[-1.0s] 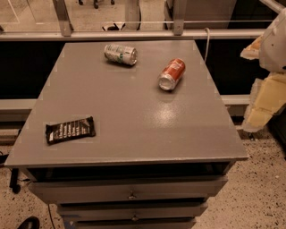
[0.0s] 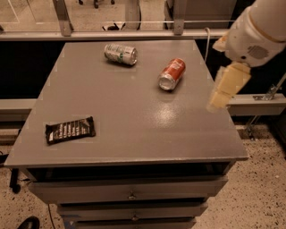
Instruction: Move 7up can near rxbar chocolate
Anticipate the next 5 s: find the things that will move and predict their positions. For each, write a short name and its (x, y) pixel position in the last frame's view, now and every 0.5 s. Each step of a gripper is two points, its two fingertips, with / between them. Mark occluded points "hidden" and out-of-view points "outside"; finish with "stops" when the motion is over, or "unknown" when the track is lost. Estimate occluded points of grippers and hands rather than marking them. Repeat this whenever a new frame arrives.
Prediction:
silver and green 7up can: (121, 54) (121, 54) (121, 54) (121, 54) (121, 54) (121, 54) (121, 54) (118, 55) (113, 54) (115, 75) (116, 96)
robot gripper: (211, 109)/(214, 47) (174, 83)/(184, 33) (145, 65)/(164, 25) (129, 65)/(147, 30) (122, 65)/(139, 33) (121, 65)/(136, 36) (119, 65)/(134, 39) (121, 64)/(128, 48) (120, 63)/(125, 46) (126, 85)/(126, 64) (131, 107)/(127, 82)

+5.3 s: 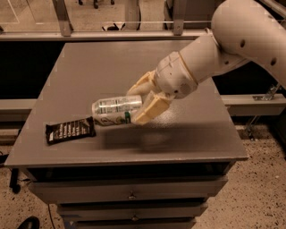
silver and green 7up can: (118, 110) (107, 131) (92, 143) (88, 134) (91, 131) (96, 129) (97, 128) (100, 125) (102, 124) stops
robot gripper: (135, 122)/(128, 94) (127, 142)/(117, 112) (114, 153)/(102, 121) (108, 144)/(98, 114) (109, 140)/(101, 112) (113, 139)/(105, 112) (114, 138)/(105, 111) (117, 134)/(108, 108) (127, 142)/(109, 97) (137, 151)/(109, 86) (148, 144)/(125, 83)

